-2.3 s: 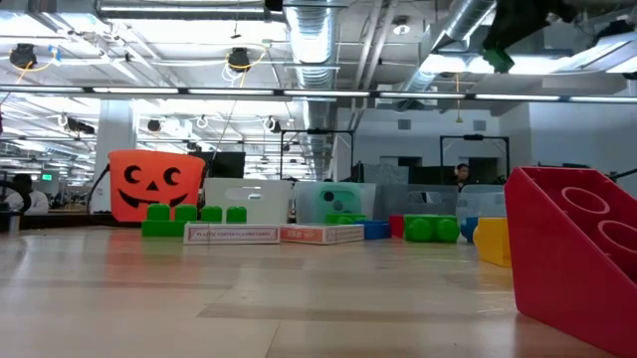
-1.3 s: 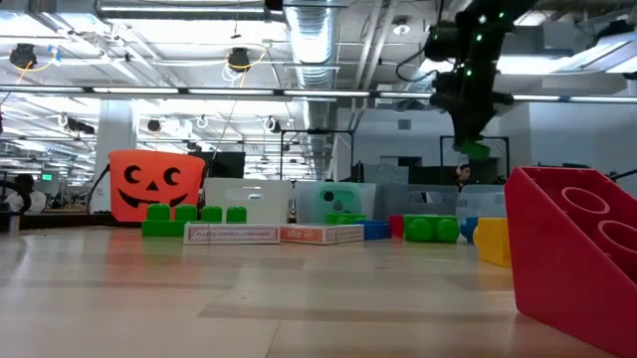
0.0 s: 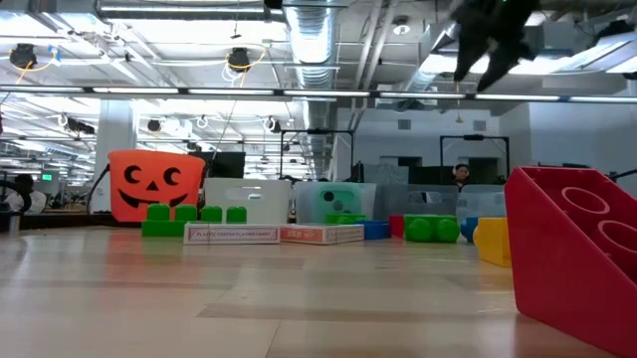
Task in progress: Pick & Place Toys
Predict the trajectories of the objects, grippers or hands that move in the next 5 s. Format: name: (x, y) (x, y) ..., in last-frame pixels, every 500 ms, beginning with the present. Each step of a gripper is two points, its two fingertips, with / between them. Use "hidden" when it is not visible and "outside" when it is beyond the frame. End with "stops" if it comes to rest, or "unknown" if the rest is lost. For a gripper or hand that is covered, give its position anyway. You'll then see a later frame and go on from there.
long green block: (194, 222) (194, 222) (194, 222) (194, 222) (194, 222) (194, 222) (194, 222) (194, 222) (194, 222) (194, 222) (208, 201)
robot's left gripper: outside outside outside (318, 58)/(346, 6) (231, 127)/(238, 118) (224, 101)/(236, 72) (171, 175)/(174, 155) (153, 204)/(149, 205) (153, 211)/(152, 214) (160, 214)/(157, 217) (158, 228)/(155, 234)
robot's right gripper: (455, 82)/(477, 91) outside/(499, 22) outside/(514, 33) outside/(545, 29) outside/(545, 29) outside/(532, 29) (487, 3)/(503, 42) (465, 17)/(488, 51) (459, 19)/(483, 53) (452, 24)/(478, 56) (451, 60)/(479, 88)

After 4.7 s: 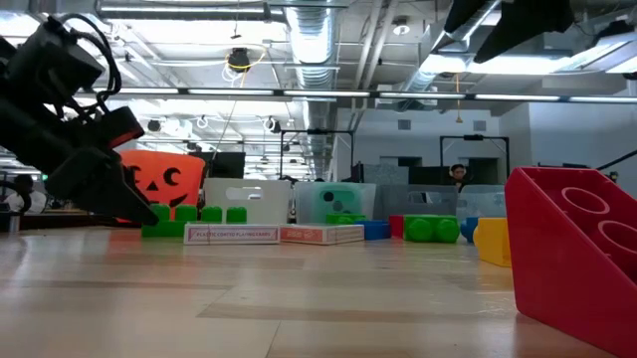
long green block: (194, 222) (216, 187) (239, 153) (254, 125) (245, 122) hidden hidden hidden hidden hidden hidden
robot's left gripper: (161, 219)/(158, 223) (165, 226)/(166, 230) (182, 222)/(187, 218) (235, 134)/(241, 121) (227, 132)/(238, 126) (227, 135)/(239, 129) (227, 137)/(241, 128) (266, 109)/(275, 90) (254, 76)/(251, 52) (235, 124)/(226, 81) (186, 195)/(168, 182)
robot's right gripper: (447, 32)/(474, 62) (455, 64)/(482, 94) (457, 62)/(484, 93) (435, 16)/(453, 52) outside/(432, 10) outside/(438, 3) outside/(438, 3) outside outside/(457, 8) outside/(465, 19) outside/(455, 32)

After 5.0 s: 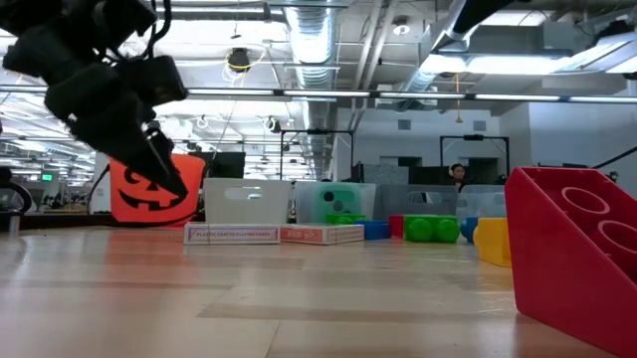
playing card box: (232, 234) (232, 234) (232, 234) (232, 234) (234, 215) hidden hidden hidden hidden hidden hidden
robot's left gripper: (186, 195)/(168, 182) (184, 205)/(168, 196) (209, 221)/(199, 217) (224, 239)/(221, 244) (224, 230)/(232, 217) (247, 32)/outside outside outside outside outside outside
robot's right gripper: outside/(455, 32) (430, 1)/(448, 39) (428, 6)/(447, 42) (438, 13)/(454, 46) (448, 7)/(461, 42) outside outside outside outside outside outside

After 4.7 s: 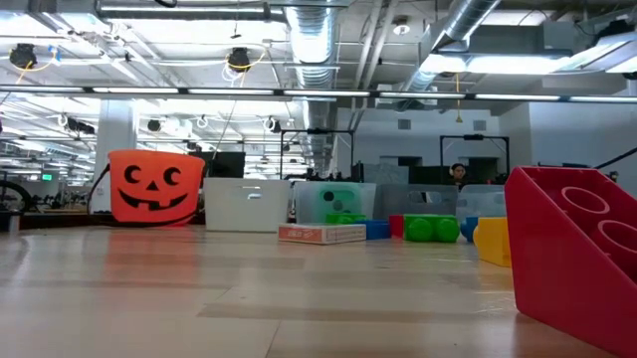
playing card box: hidden hidden hidden hidden hidden (419, 58) (419, 112) hidden hidden hidden hidden
robot's left gripper: outside outside outside outside outside outside outside outside outside outside (297, 59)/(315, 32)
robot's right gripper: outside outside outside outside outside (422, 42)/(425, 42) (421, 100)/(424, 101) (418, 138)/(425, 138) (407, 123)/(422, 125) outside/(417, 22) outside

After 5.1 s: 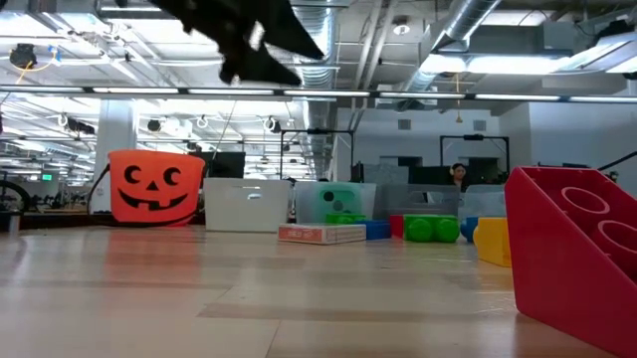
robot's left gripper: (302, 81)/(322, 57) (320, 170)/(344, 162) (321, 195)/(346, 191) (341, 208)/(368, 207) (327, 226)/(353, 228) (339, 232)/(346, 230) (374, 193)/(377, 191) (343, 161)/(351, 154) (327, 193)/(331, 193) (325, 228)/(328, 232) (336, 185)/(336, 185)
robot's right gripper: outside outside outside outside outside outside outside outside outside/(424, 3) outside/(423, 13) outside/(424, 13)

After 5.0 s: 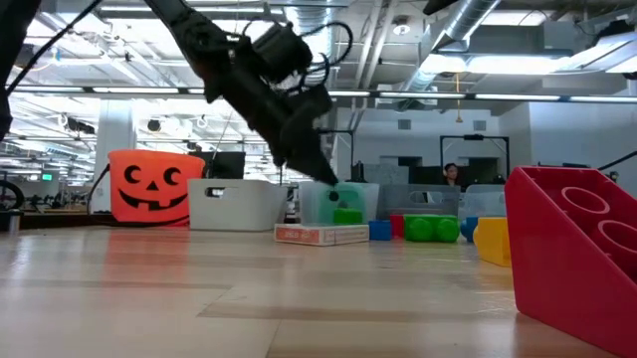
light green block: (347, 222) (347, 222) (347, 222) (347, 222) (346, 221) (344, 221) (329, 112) (274, 112) (242, 160) (229, 197) (229, 197)
robot's left gripper: (336, 185)/(336, 185) (346, 156)/(358, 141) (347, 166)/(364, 155) (342, 205)/(360, 203) (342, 232)/(359, 232) (346, 229)/(356, 229) (349, 90)/(357, 85) (271, 119)/(279, 120) (242, 158)/(266, 160) (325, 111)/(344, 67) (364, 42)/outside
robot's right gripper: outside/(424, 13) outside/(426, 9) outside/(455, 7) outside outside/(469, 11) outside/(453, 28) outside/(428, 27) outside/(409, 18) outside/(408, 17) outside/(457, 27) outside/(542, 17)

